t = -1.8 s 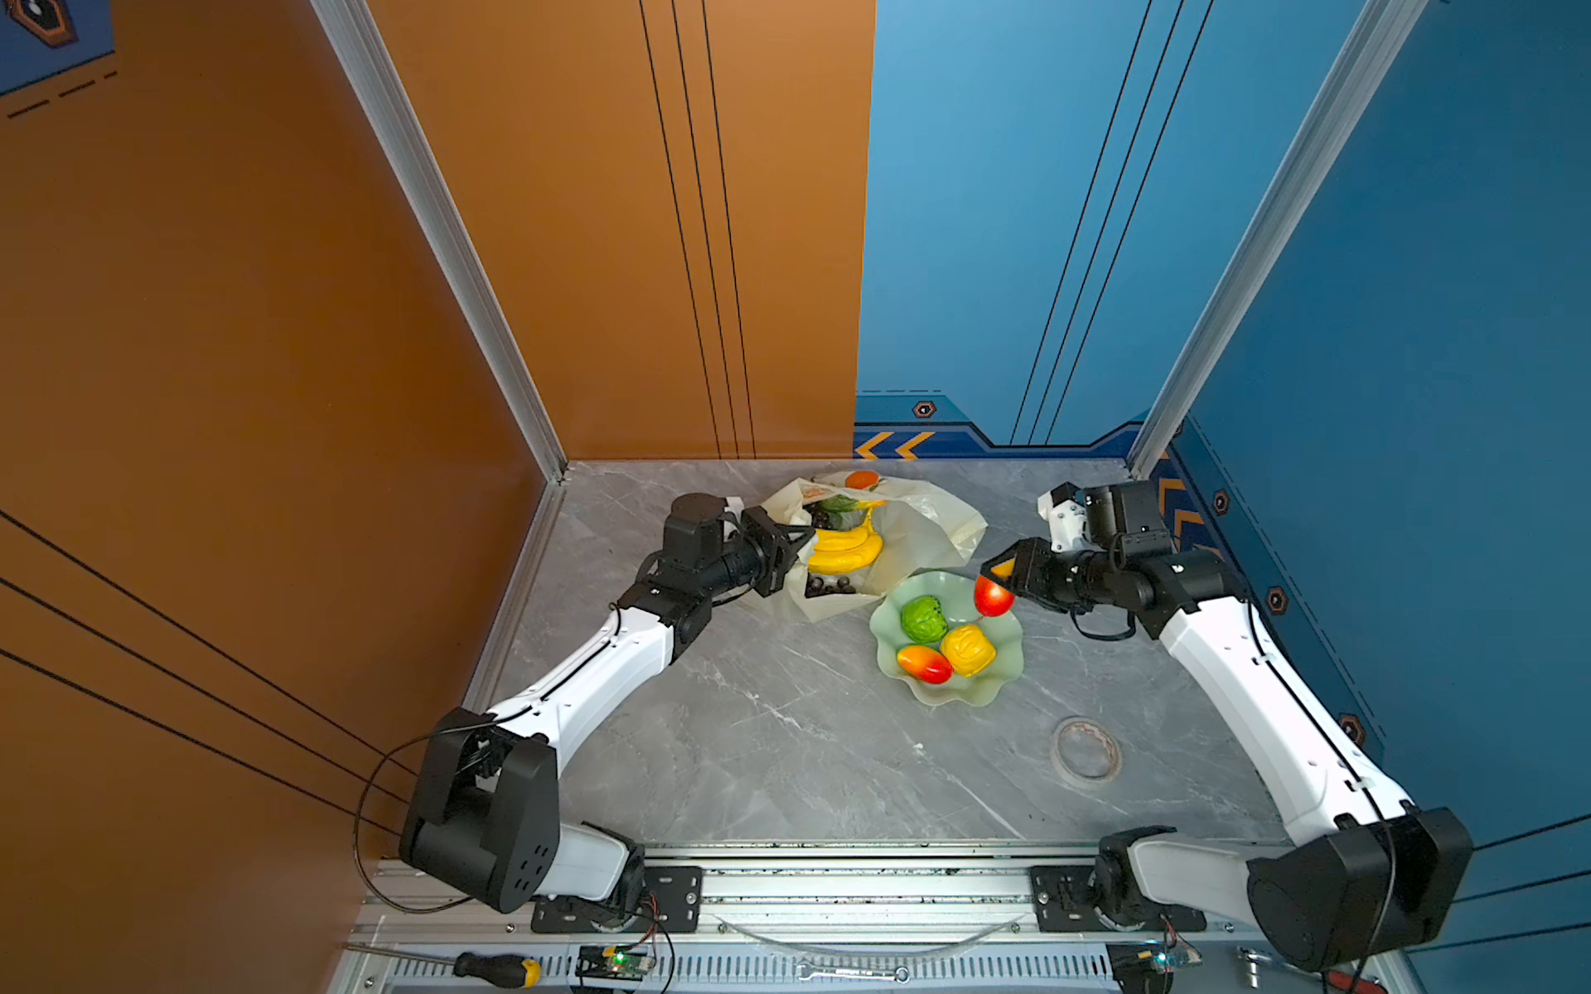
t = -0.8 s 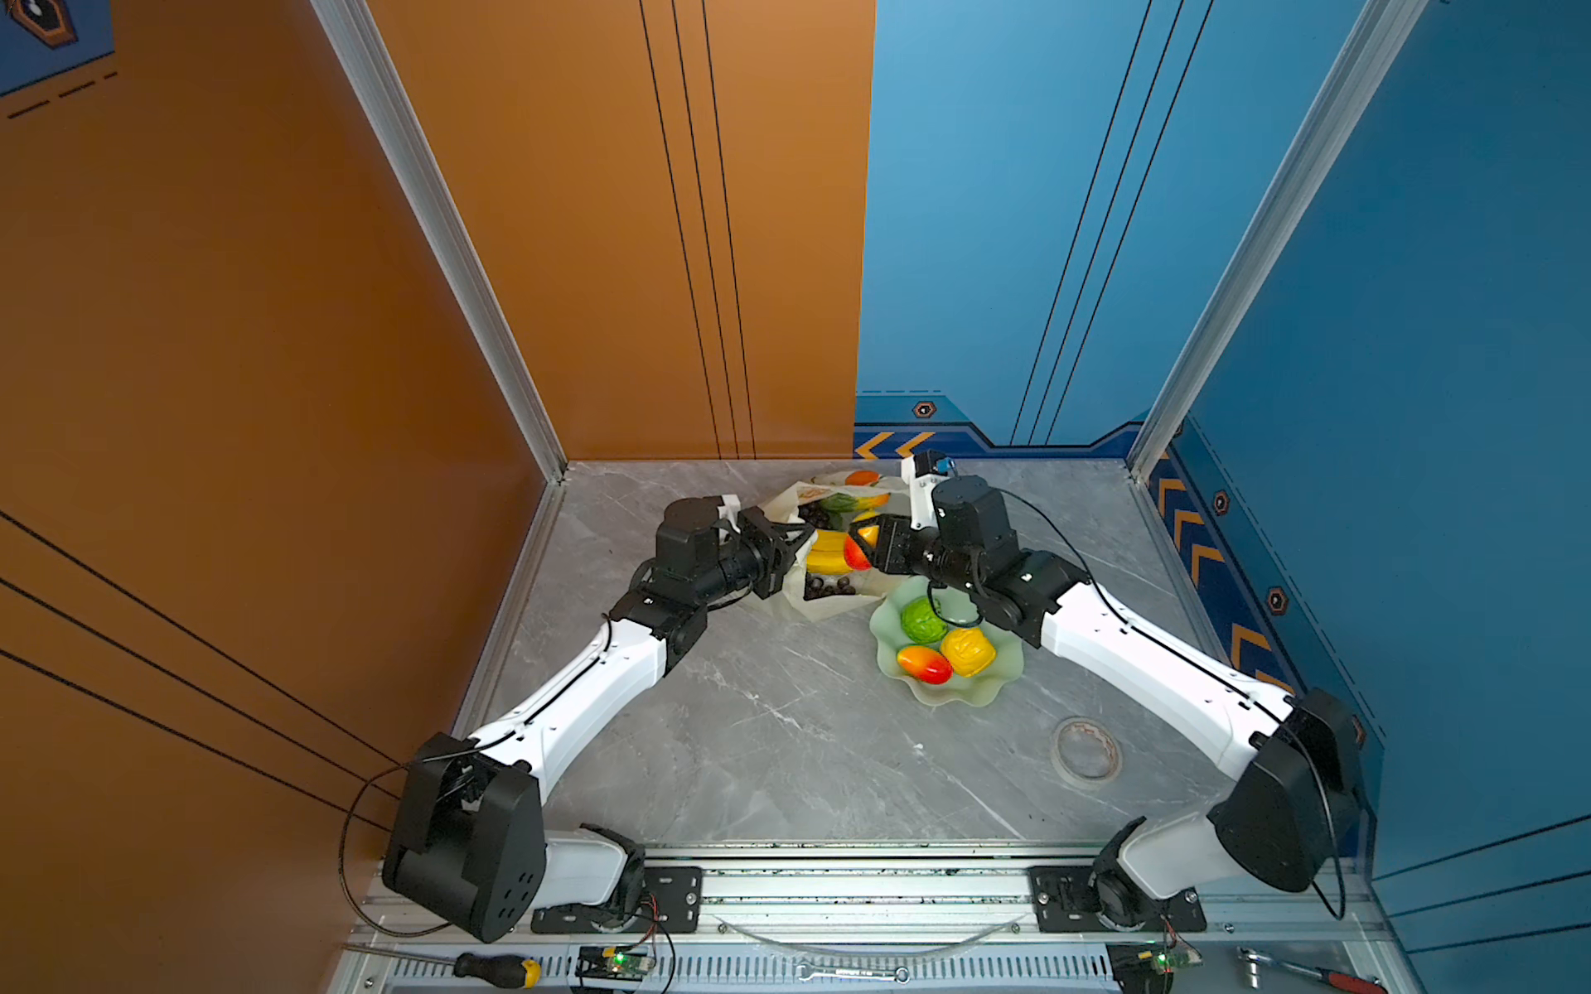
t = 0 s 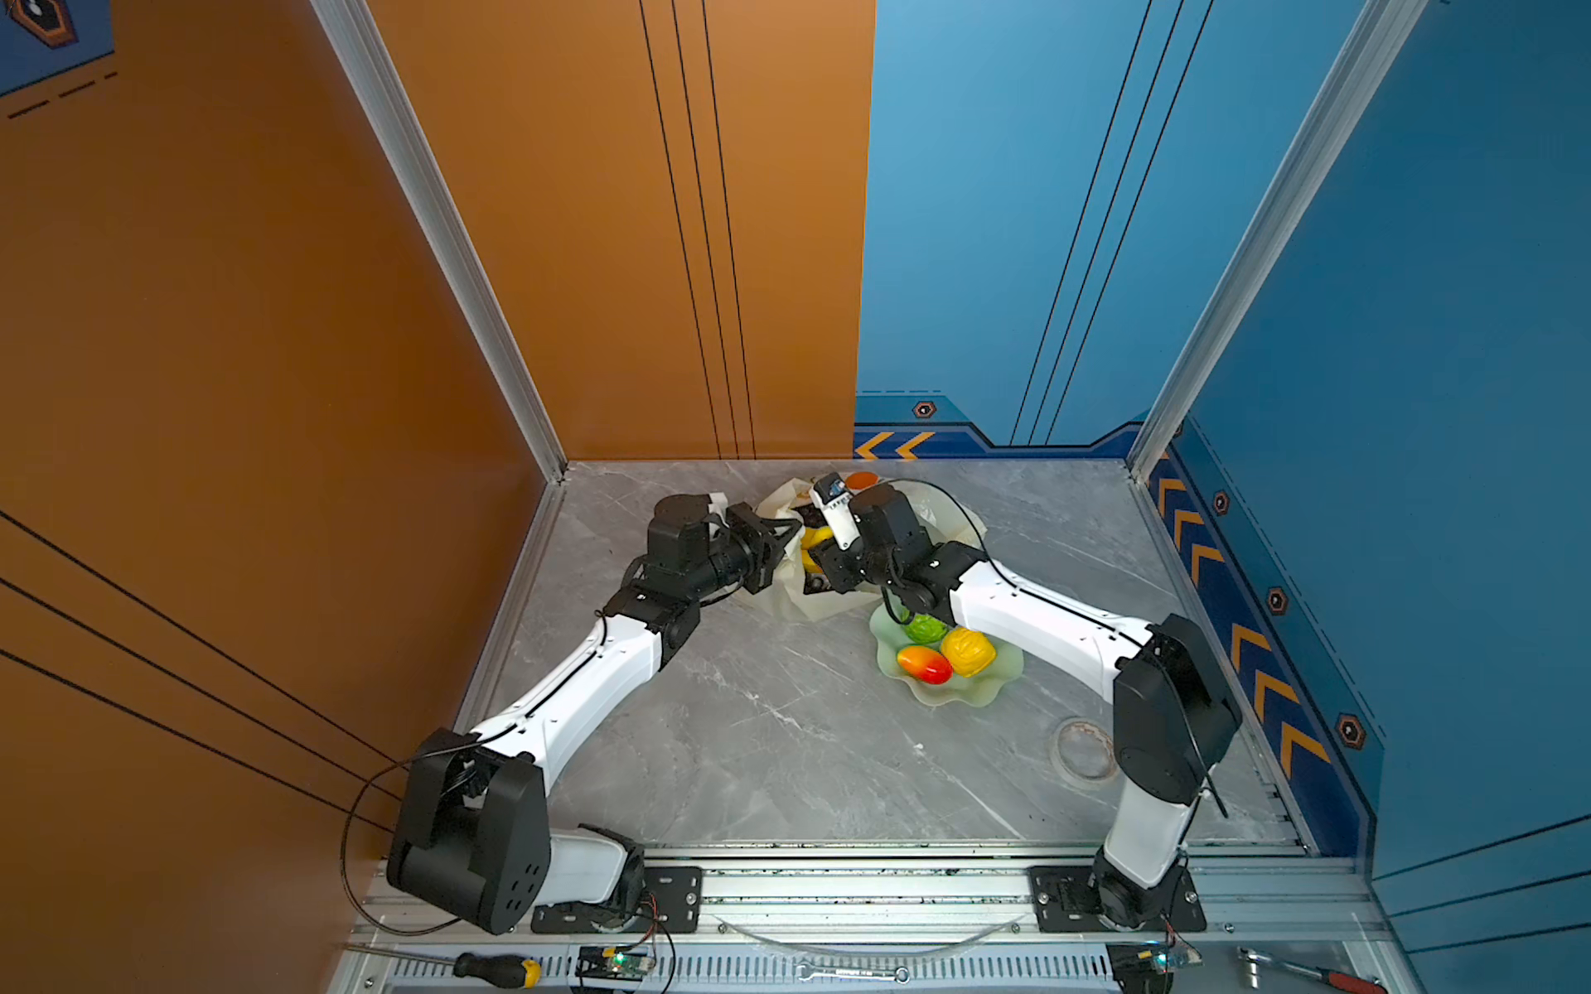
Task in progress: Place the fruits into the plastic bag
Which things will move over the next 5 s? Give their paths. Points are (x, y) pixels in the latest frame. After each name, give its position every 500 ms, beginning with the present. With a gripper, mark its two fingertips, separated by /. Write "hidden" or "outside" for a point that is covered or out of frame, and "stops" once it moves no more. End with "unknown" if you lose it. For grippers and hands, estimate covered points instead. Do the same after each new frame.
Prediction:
robot's right gripper: (814, 550)/(837, 535) (814, 535)/(838, 525) (795, 542)/(819, 537) (792, 542)/(826, 538) (795, 528)/(832, 524) (822, 499)/(863, 495) (884, 477)/(928, 477) (930, 491)/(976, 494) (964, 536)/(1015, 543) (966, 572)/(1030, 577) (959, 623)/(1021, 623)

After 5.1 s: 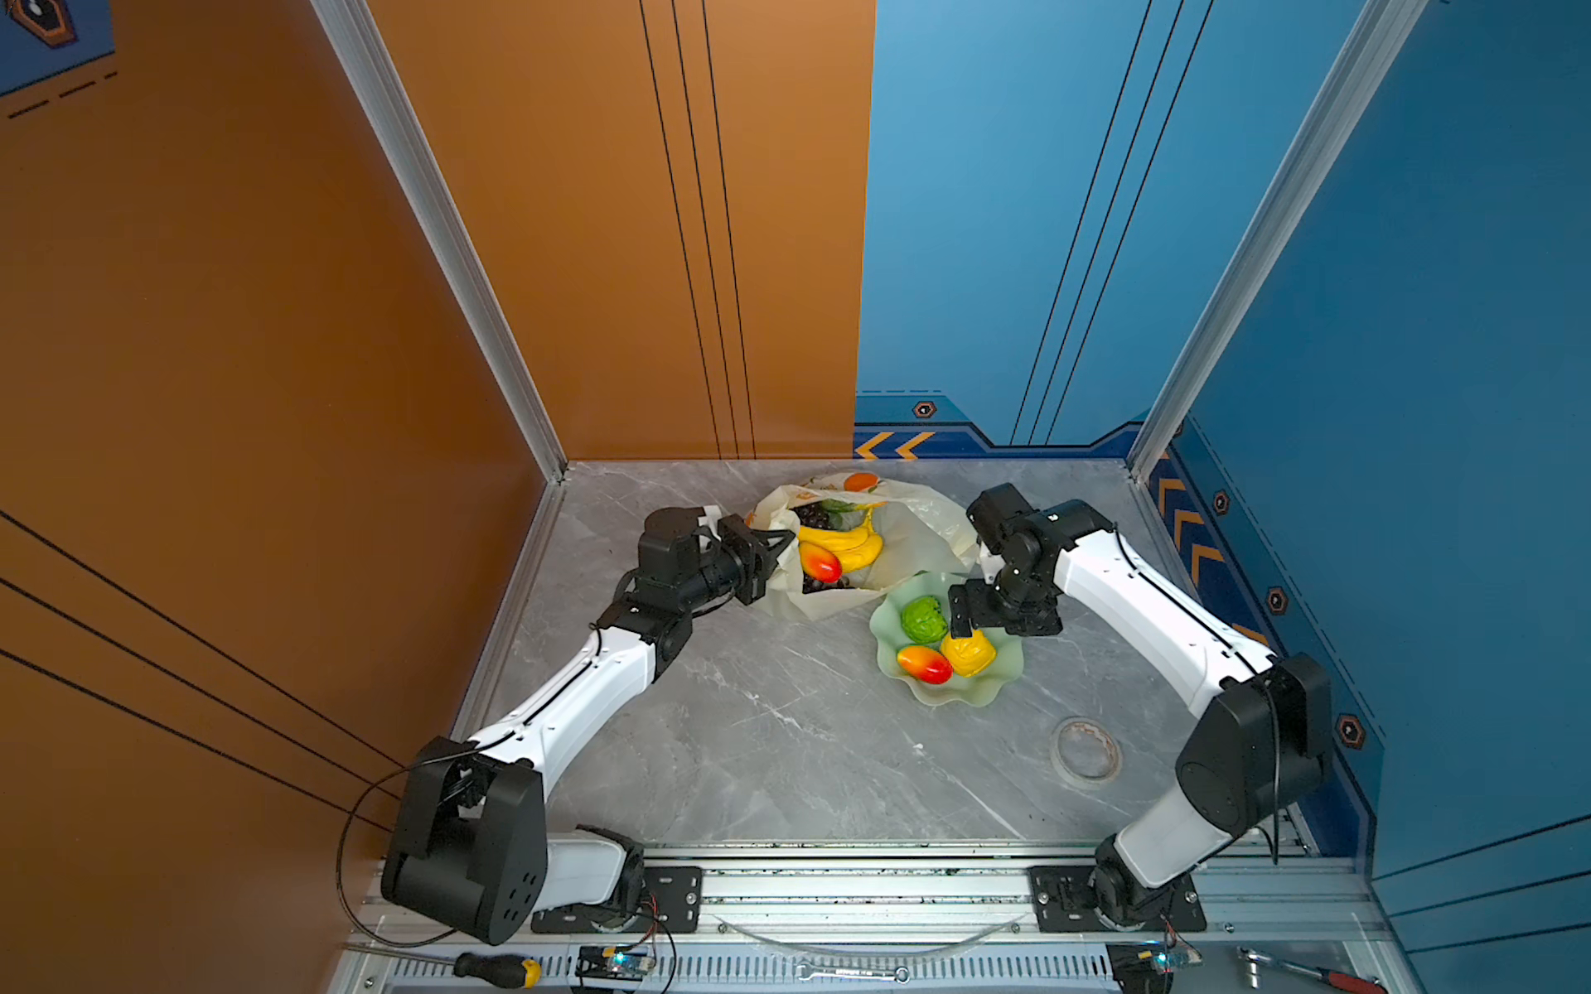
yellow fruit: (967, 651) (968, 651) (970, 651) (971, 651) (978, 640) (989, 616) (956, 584) (911, 552) (876, 532) (859, 526) (848, 524)
robot's right gripper: (957, 634)/(1018, 632) (948, 649)/(1004, 647) (945, 653)/(996, 649) (953, 652)/(995, 649) (956, 645)/(991, 643) (982, 609)/(1015, 621) (957, 576)/(978, 600) (909, 540)/(928, 564) (874, 530)/(895, 550) (852, 524)/(875, 543) (840, 519)/(863, 538)

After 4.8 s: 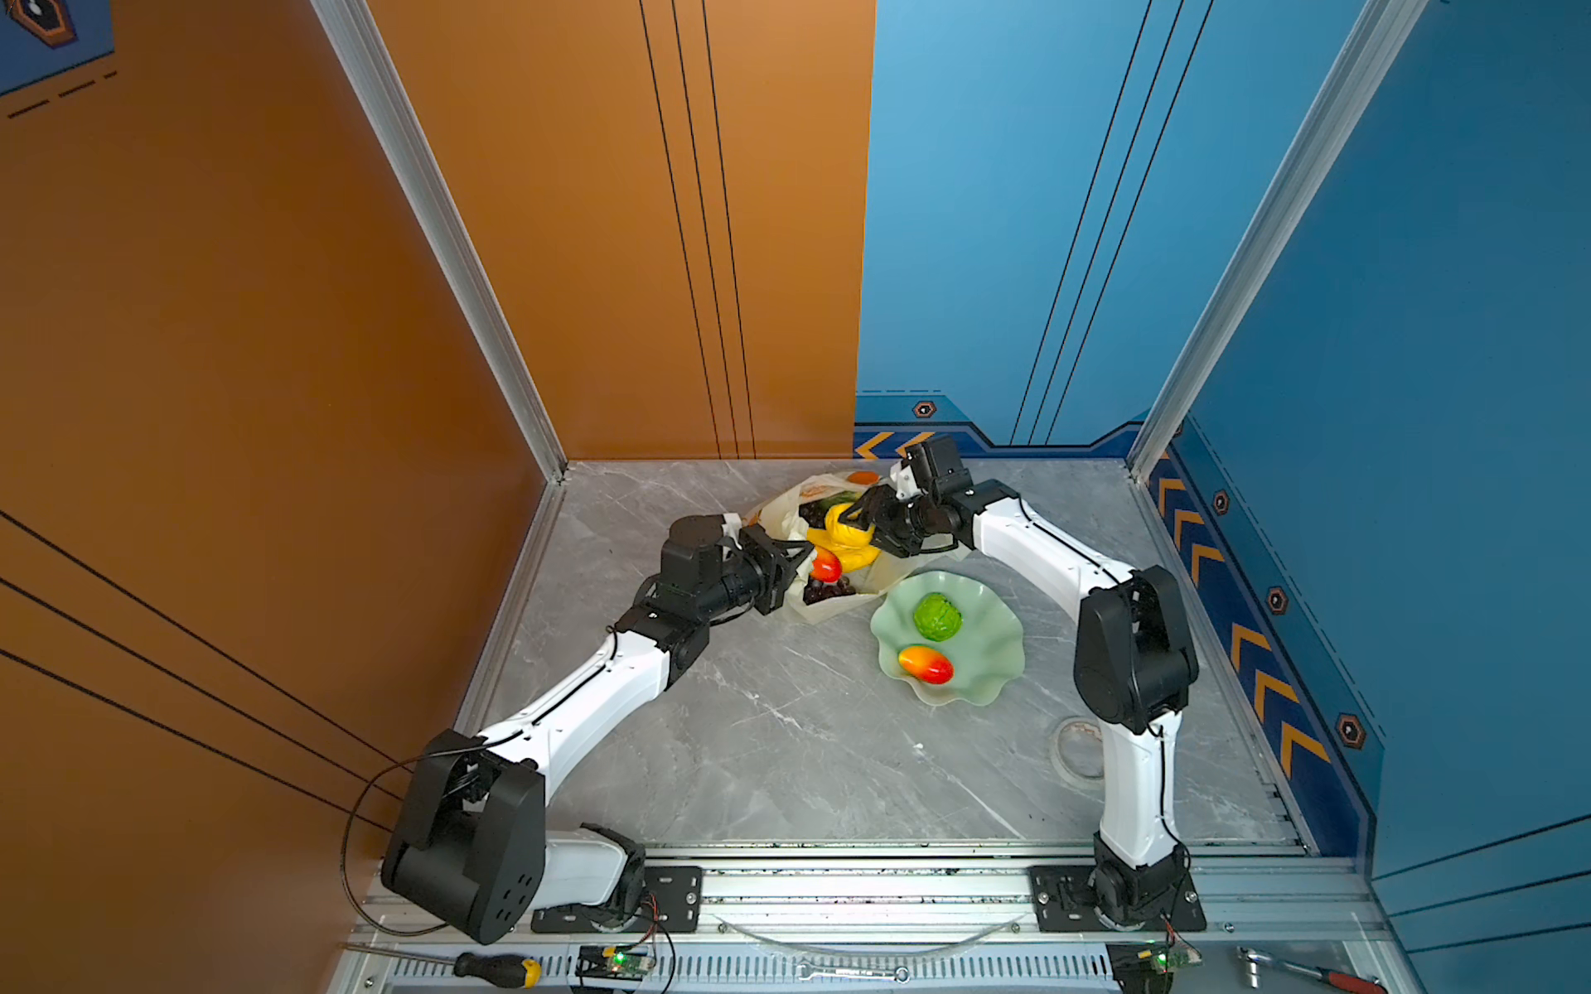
robot's right gripper: (844, 520)/(867, 538) (832, 510)/(864, 538) (821, 497)/(852, 525) (822, 484)/(859, 515) (857, 514)/(903, 536) (935, 576)/(988, 597) (960, 602)/(1014, 627) (937, 614)/(988, 642) (925, 606)/(971, 637) (917, 598)/(960, 629) (913, 601)/(955, 630)

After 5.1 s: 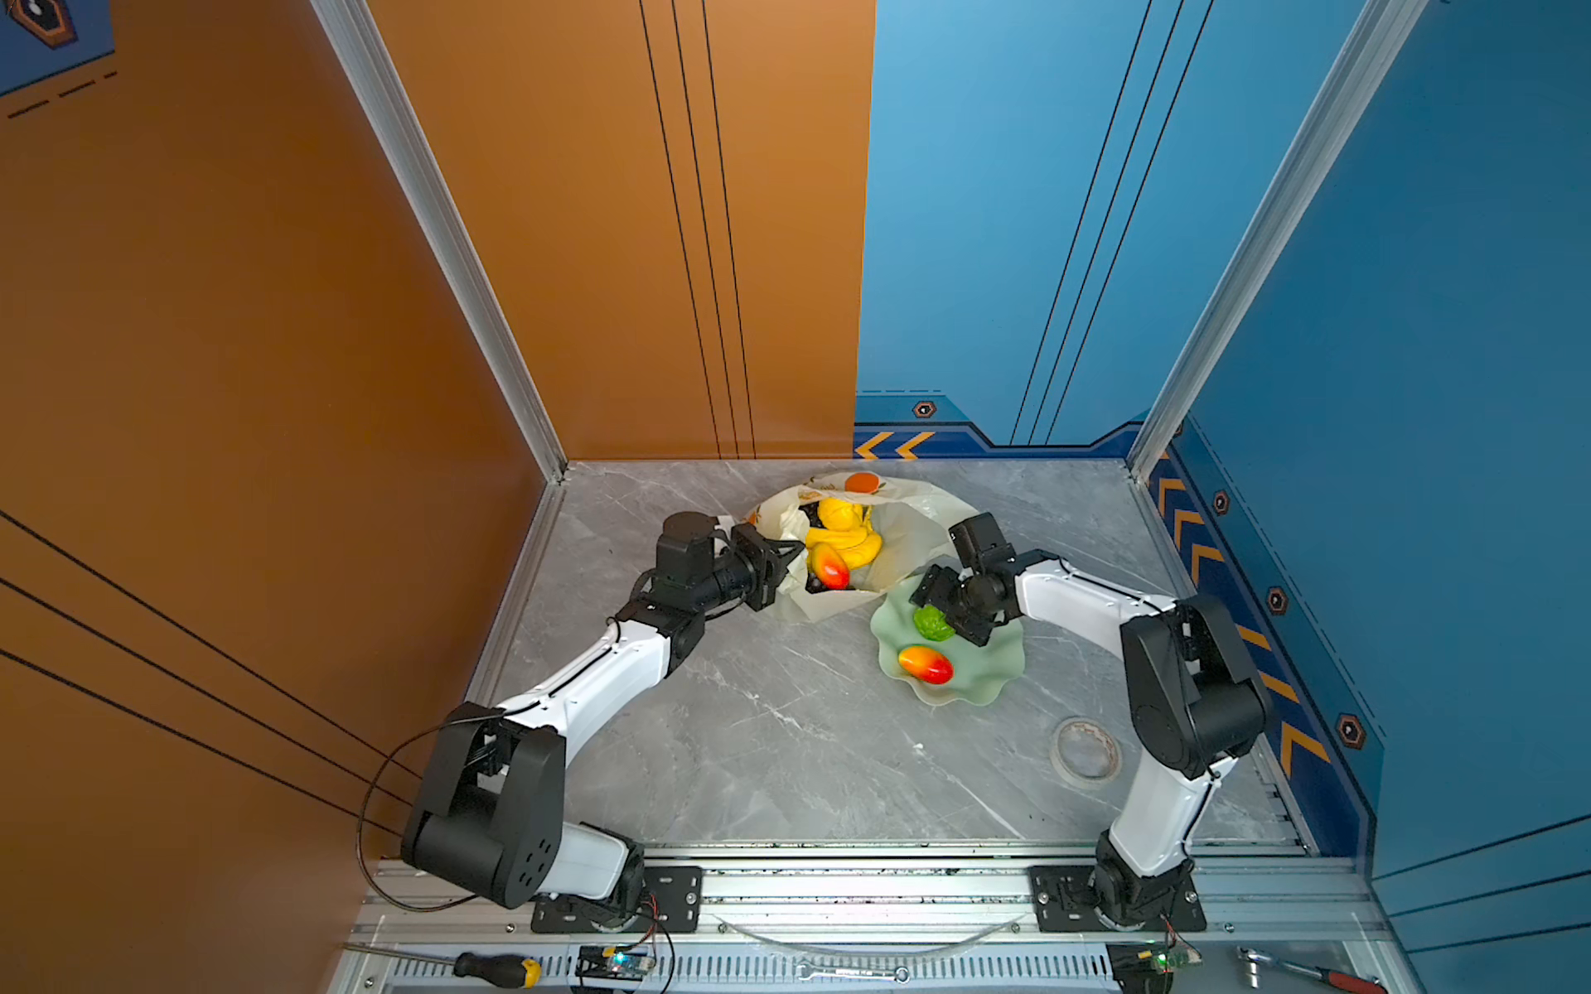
green fruit: (935, 619) (933, 619) (938, 607) (960, 598) (938, 580) (904, 558) (861, 554) (824, 553) (815, 550) (793, 563) (784, 569)
robot's right gripper: (914, 601)/(954, 629) (919, 603)/(950, 624) (923, 597)/(953, 618) (953, 574)/(980, 599) (939, 582)/(963, 608) (896, 540)/(921, 563) (837, 530)/(863, 550) (802, 530)/(827, 549) (781, 529)/(808, 549) stops

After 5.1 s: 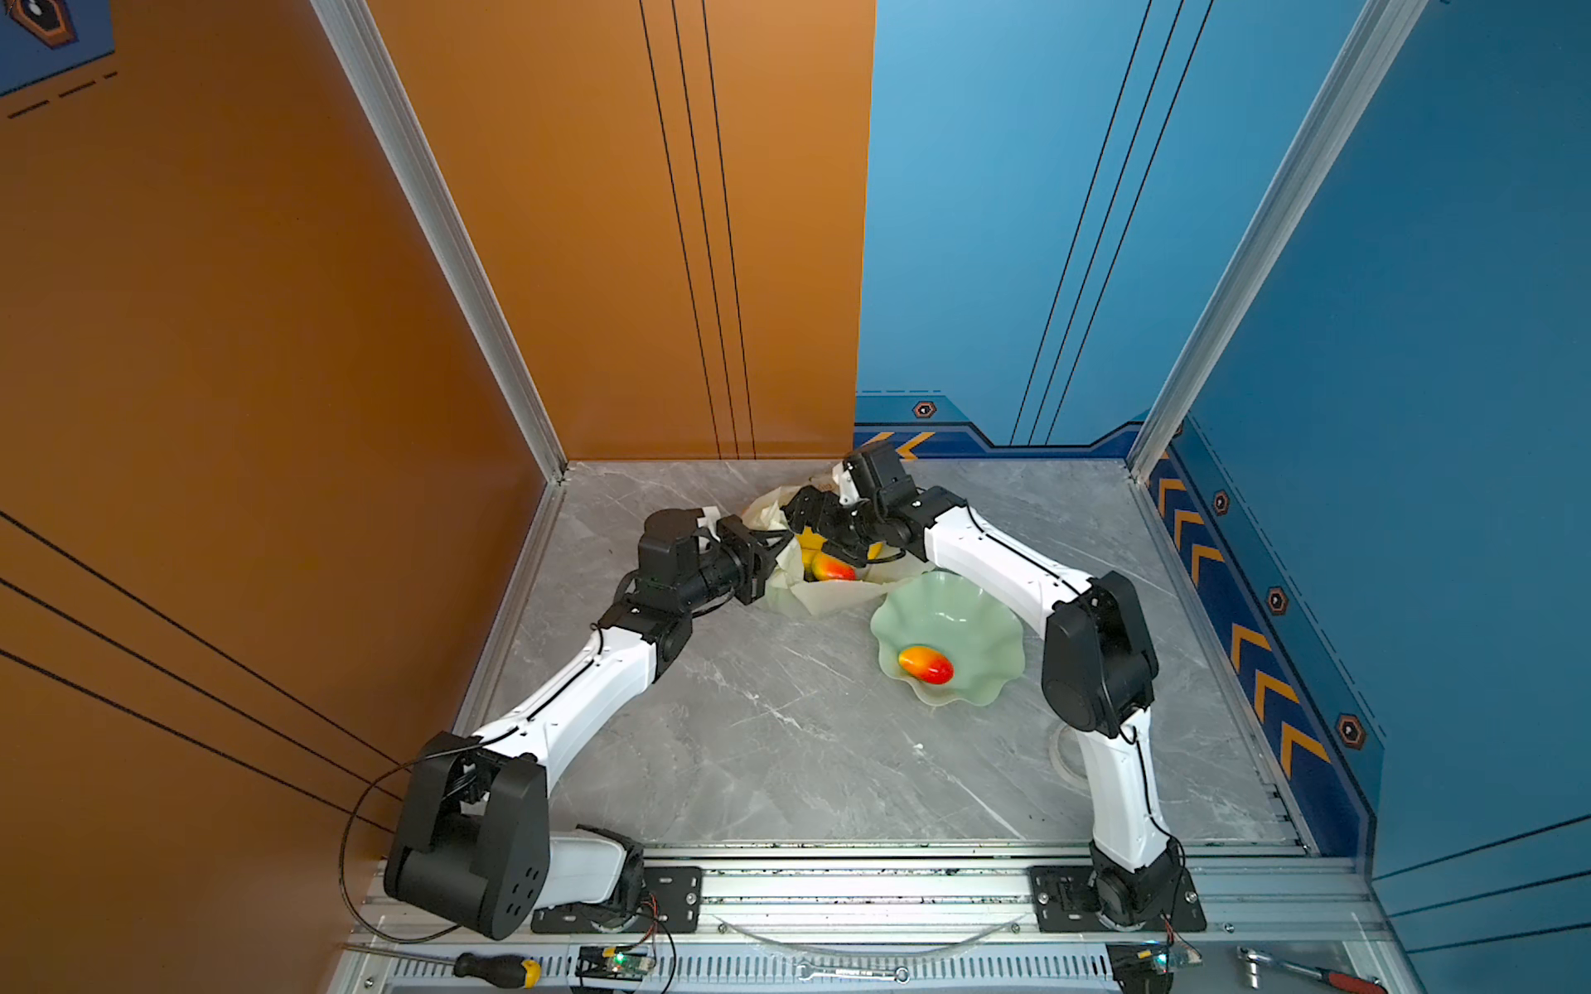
robot's right gripper: (779, 520)/(822, 546) (833, 513)/(886, 527) (945, 558)/(1000, 583) (921, 650)/(982, 661) (913, 656)/(970, 643) (910, 670)/(963, 645) (914, 665)/(966, 641) (920, 654)/(973, 638) (909, 662)/(960, 650) stops

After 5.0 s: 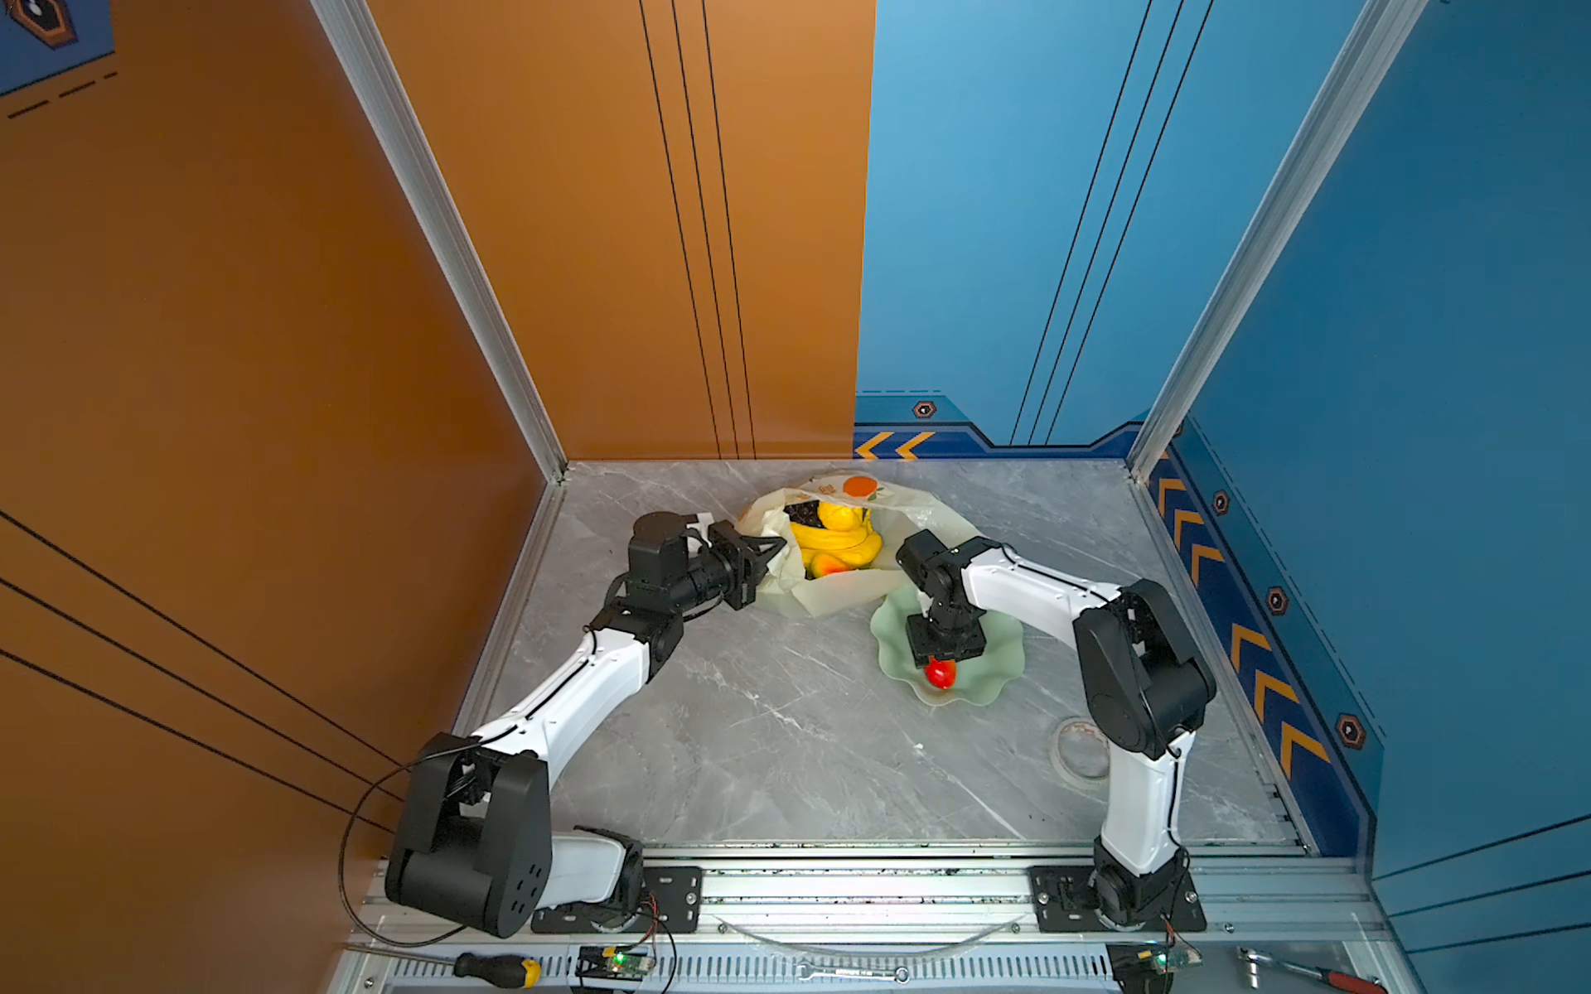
red-orange mango: (940, 666) (942, 666) (948, 650) (936, 624) (913, 592) (890, 559) (862, 551) (834, 543) (819, 529) (815, 519) hidden
robot's left gripper: (785, 542)/(785, 542) (789, 543)/(789, 543) (799, 546)/(799, 546) (813, 548)/(813, 548) (818, 551)/(818, 551) (811, 548)/(811, 548) (806, 545)/(806, 545) (807, 543)/(807, 543) (798, 537)/(798, 537) (788, 521)/(788, 521) (780, 504)/(780, 504)
robot's right gripper: (920, 664)/(954, 659) (923, 663)/(954, 659) (928, 641)/(960, 640) (921, 623)/(948, 634) (899, 582)/(915, 604) (876, 538)/(888, 562) (831, 526)/(843, 549) (812, 524)/(825, 546) (807, 518)/(819, 540) (800, 490)/(813, 515) (799, 484)/(813, 509)

